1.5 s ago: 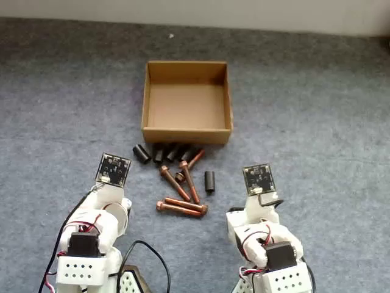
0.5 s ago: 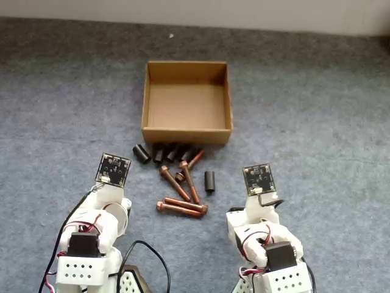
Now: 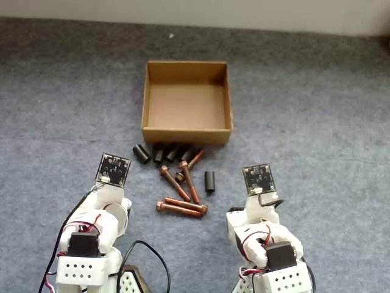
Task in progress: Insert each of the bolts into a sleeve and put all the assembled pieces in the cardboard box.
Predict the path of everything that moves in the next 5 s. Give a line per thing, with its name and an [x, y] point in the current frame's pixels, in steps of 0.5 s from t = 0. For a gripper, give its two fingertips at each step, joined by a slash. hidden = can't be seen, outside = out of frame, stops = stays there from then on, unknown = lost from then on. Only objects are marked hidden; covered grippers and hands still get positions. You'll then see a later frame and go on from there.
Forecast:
left gripper: [115, 197]/[121, 198] [115, 196]/[121, 197] [115, 196]/[121, 197] [109, 195]/[116, 196] [104, 193]/[111, 194] [105, 194]/[113, 195] [105, 194]/[113, 195] [105, 194]/[113, 195] [109, 188]/[119, 192] [121, 179]/[135, 190] [152, 178]/[163, 196]
right gripper: [243, 208]/[250, 207] [243, 206]/[250, 204] [242, 203]/[250, 201] [227, 188]/[239, 184] [212, 173]/[229, 168] [202, 181]/[219, 176] [204, 183]/[216, 179] [220, 169]/[231, 167] [245, 164]/[257, 164] [268, 161]/[279, 163] [278, 159]/[290, 163]

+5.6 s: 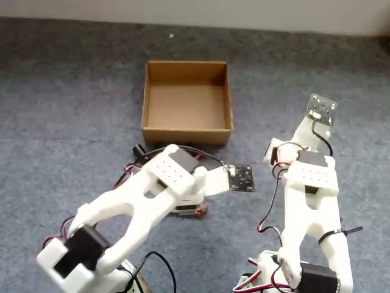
black sleeve: hidden hidden hidden hidden hidden hidden hidden hidden hidden [261, 142] [231, 150]
copper bolt: [186, 204] [188, 200] hidden hidden hidden hidden hidden hidden hidden hidden [153, 133]
copper bolt: [179, 209] [179, 208] [179, 212] [179, 216] [180, 220] [179, 222] [175, 225] [172, 229] [169, 231] stops
left gripper: [183, 190]/[184, 208] [187, 189]/[189, 204] [188, 193]/[188, 208] [188, 197]/[187, 211] [189, 201]/[187, 214] [189, 203]/[188, 211] [187, 195]/[188, 203] [186, 187]/[188, 195] [177, 169]/[181, 176] [158, 141]/[168, 146] [144, 126]/[159, 128]
right gripper: [280, 159]/[292, 163] [280, 157]/[292, 161] [281, 157]/[292, 161] [281, 157]/[292, 161] [281, 157]/[292, 161] [281, 157]/[292, 161] [281, 157]/[292, 161] [281, 157]/[292, 161] [275, 150]/[287, 153] [254, 144]/[268, 144] [223, 152]/[239, 148]

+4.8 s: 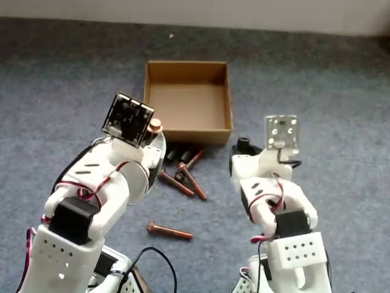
black sleeve: [243, 146] [214, 154] [184, 169] [181, 170] [181, 170] [183, 170] [184, 171] [186, 169] [188, 168] [193, 163] [194, 158]
copper bolt: [155, 134] [150, 131] [157, 137] [163, 140] [171, 146] [176, 150] [177, 153] [176, 141] [174, 141] [179, 133] [178, 125]
left gripper: [147, 129]/[161, 132] [138, 121]/[155, 123] [144, 128]/[165, 128] [151, 131]/[170, 132] [160, 136]/[179, 138] [165, 140]/[183, 142] [165, 143]/[184, 147] [160, 140]/[181, 146] [167, 146]/[191, 154] [168, 142]/[188, 152] [153, 138]/[173, 144]
right gripper: [235, 148]/[250, 146] [205, 157]/[221, 151] [175, 173]/[190, 162] [171, 174]/[186, 162] [173, 175]/[186, 161] [175, 175]/[188, 160] [176, 175]/[189, 161] [177, 173]/[191, 160] [180, 173]/[193, 159] [184, 170]/[198, 153] [185, 165]/[200, 147]

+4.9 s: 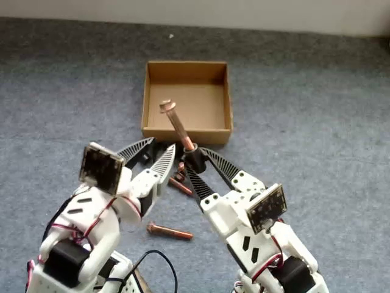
black sleeve: [194, 158] [194, 157] [190, 161] [185, 165] [181, 169] [177, 173] [172, 177] [173, 175] [174, 171] [172, 171] [163, 182]
copper bolt: [178, 125] [178, 123] [172, 128] [167, 133] [162, 137] [159, 140] [157, 143] [154, 142] [155, 138] [154, 138] [147, 155]
left gripper: [155, 138]/[175, 144] [146, 137]/[168, 142] [142, 133]/[163, 139] [139, 129]/[159, 135] [135, 125]/[153, 130] [131, 118]/[144, 121] [127, 112]/[136, 112] [132, 121]/[140, 123] [131, 124]/[140, 126] [126, 121]/[136, 122] [126, 119]/[136, 119]
right gripper: [185, 165]/[200, 148] [184, 164]/[200, 146] [180, 167]/[195, 150] [175, 170]/[191, 154] [171, 174]/[186, 158] [167, 178]/[182, 162] [163, 183]/[177, 165] [163, 181]/[178, 162] [165, 178]/[179, 158] [162, 179]/[177, 159] [152, 187]/[167, 170]

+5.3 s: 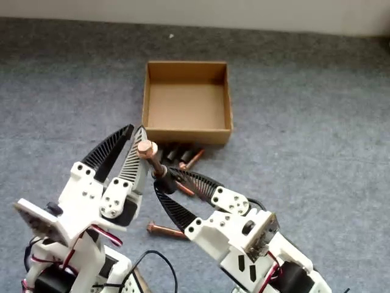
black sleeve: [165, 180] [165, 179] [182, 164] [187, 136] [193, 108] hidden hidden hidden [186, 118] [186, 118] hidden
copper bolt: [154, 161] [157, 167] [181, 162] [188, 137] [196, 111] [195, 109] [192, 113] [187, 117] stops
left gripper: [132, 125]/[143, 126] [135, 125]/[145, 126] [131, 125]/[140, 126] [119, 135]/[129, 136] [108, 146]/[117, 146] [105, 148]/[114, 148] [105, 148]/[114, 147] [101, 148]/[110, 147] [94, 148]/[102, 147] stops
right gripper: [154, 184]/[169, 168] [155, 183]/[169, 167] [172, 170]/[188, 152] [179, 140]/[194, 128] [186, 111]/[200, 104] [186, 110]/[201, 104] [185, 116]/[201, 109] [187, 117]/[204, 110] [188, 130]/[205, 127] [181, 153]/[198, 153] [176, 154]/[194, 154]

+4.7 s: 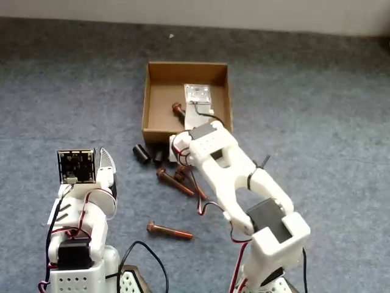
copper bolt: [193, 181] [190, 179] [194, 183] [197, 184] [200, 185] stops
copper bolt: [190, 166] [186, 164] [191, 166] [193, 168] [195, 170] stops
left gripper: [94, 148]/[102, 147] [94, 148]/[102, 147] [94, 148]/[102, 147] [94, 148]/[102, 147] [94, 148]/[102, 147] [92, 145]/[100, 144] [93, 141]/[102, 140] [118, 148]/[128, 149] [137, 158]/[150, 159] [150, 170]/[166, 171] [157, 173]/[172, 173]
right gripper: [178, 155]/[196, 154] [175, 153]/[193, 153] [176, 155]/[188, 154] [176, 150]/[189, 149] [177, 145]/[189, 143] [195, 140]/[208, 138] [234, 135]/[248, 137] [243, 133]/[256, 138] stops

